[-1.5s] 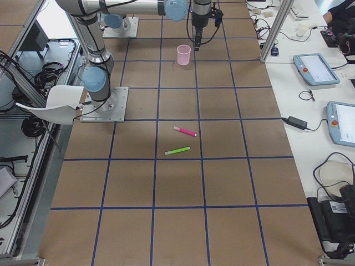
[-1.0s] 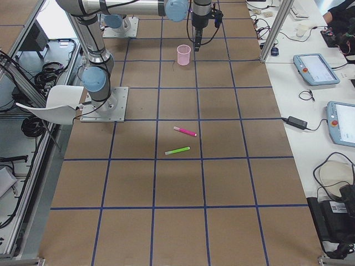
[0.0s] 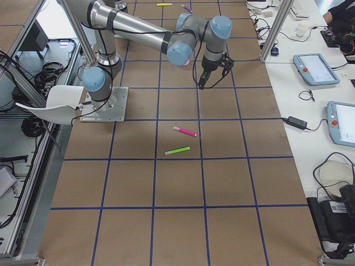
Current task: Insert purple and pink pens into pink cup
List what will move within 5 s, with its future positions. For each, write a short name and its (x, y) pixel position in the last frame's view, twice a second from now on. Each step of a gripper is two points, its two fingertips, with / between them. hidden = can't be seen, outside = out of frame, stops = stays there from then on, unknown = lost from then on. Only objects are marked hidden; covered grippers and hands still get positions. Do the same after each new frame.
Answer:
pink pen: (185, 131) (185, 131) (185, 131) (185, 131) (186, 130) (192, 109) (198, 85) (200, 66) (193, 55) (187, 46) (187, 50)
right gripper: (201, 89)/(202, 85) (196, 105)/(198, 100) (192, 121)/(194, 116) (187, 137)/(190, 131) (189, 135)/(191, 131) (195, 114)/(197, 111) (201, 89)/(203, 86) (203, 69)/(204, 66) (195, 57)/(197, 55) (189, 47)/(191, 45) (190, 50)/(191, 48)
left gripper: outside outside outside (184, 5)/(188, 2) (186, 7)/(188, 5) (186, 9)/(188, 7) (187, 11)/(189, 10) (188, 12)/(190, 10) (190, 10)/(192, 9) (191, 8)/(194, 7) (192, 8)/(194, 7)

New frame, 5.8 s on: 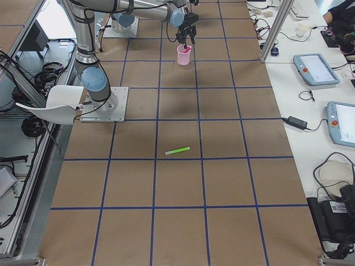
purple pen: hidden hidden hidden hidden hidden hidden hidden (188, 45) (187, 47) (185, 51) (184, 54)
right gripper: (185, 48)/(194, 44) (195, 52)/(204, 45) (199, 57)/(206, 50) (192, 62)/(195, 57) (188, 59)/(190, 54) (184, 55)/(185, 50) (182, 55)/(183, 51) (180, 55)/(182, 51) (178, 56)/(180, 52) stops
left gripper: (194, 7)/(196, 6) outside outside outside outside outside outside (190, 43)/(192, 42) (190, 45)/(192, 43) (188, 47)/(193, 44) outside

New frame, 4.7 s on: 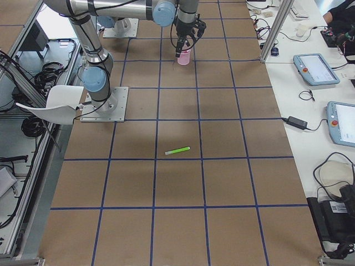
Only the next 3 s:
right gripper: (177, 57)/(179, 53) (177, 55)/(179, 51) (177, 54)/(179, 50) (178, 52)/(179, 48) stops

